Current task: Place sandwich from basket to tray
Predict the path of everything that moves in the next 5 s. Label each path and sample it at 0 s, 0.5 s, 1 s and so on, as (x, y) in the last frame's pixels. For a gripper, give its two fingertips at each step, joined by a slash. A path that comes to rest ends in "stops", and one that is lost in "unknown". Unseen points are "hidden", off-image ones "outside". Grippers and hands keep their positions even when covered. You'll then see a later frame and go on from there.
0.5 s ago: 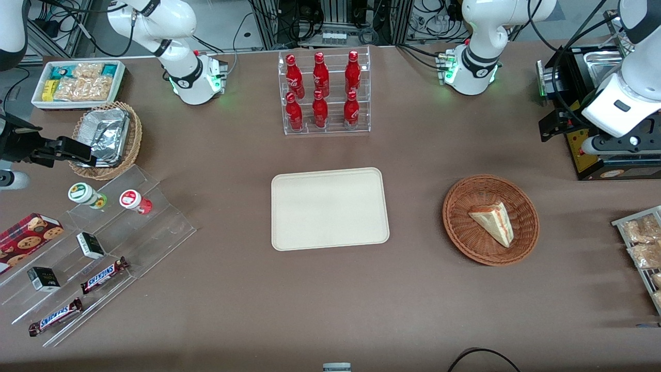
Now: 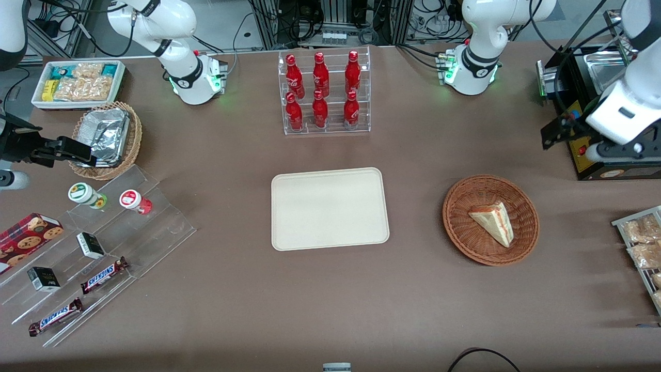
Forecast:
triangular sandwich: (494, 222) (494, 222) (494, 222) (493, 222) (493, 224) (492, 225) (453, 211) (405, 194) (366, 192) (342, 197) (332, 199)
gripper: (545, 146)/(587, 145) (518, 180)/(554, 178) (502, 200)/(527, 187) (493, 214)/(513, 197) (488, 220)/(507, 203) (488, 219)/(495, 211) (479, 204)/(484, 201) (403, 174)/(408, 173) (351, 172)/(356, 172) (330, 182)/(335, 182) (329, 187)/(333, 186)

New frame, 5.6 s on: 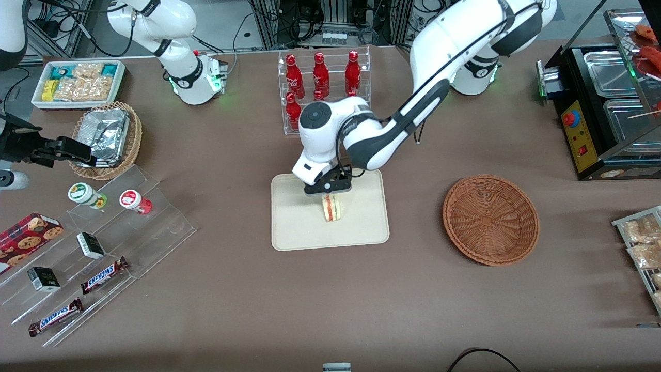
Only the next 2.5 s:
gripper: (318, 189)/(340, 186) (346, 182)/(377, 169) (421, 165)/(457, 154) (499, 151)/(540, 147) (551, 139)/(593, 138) (538, 141)/(580, 143)

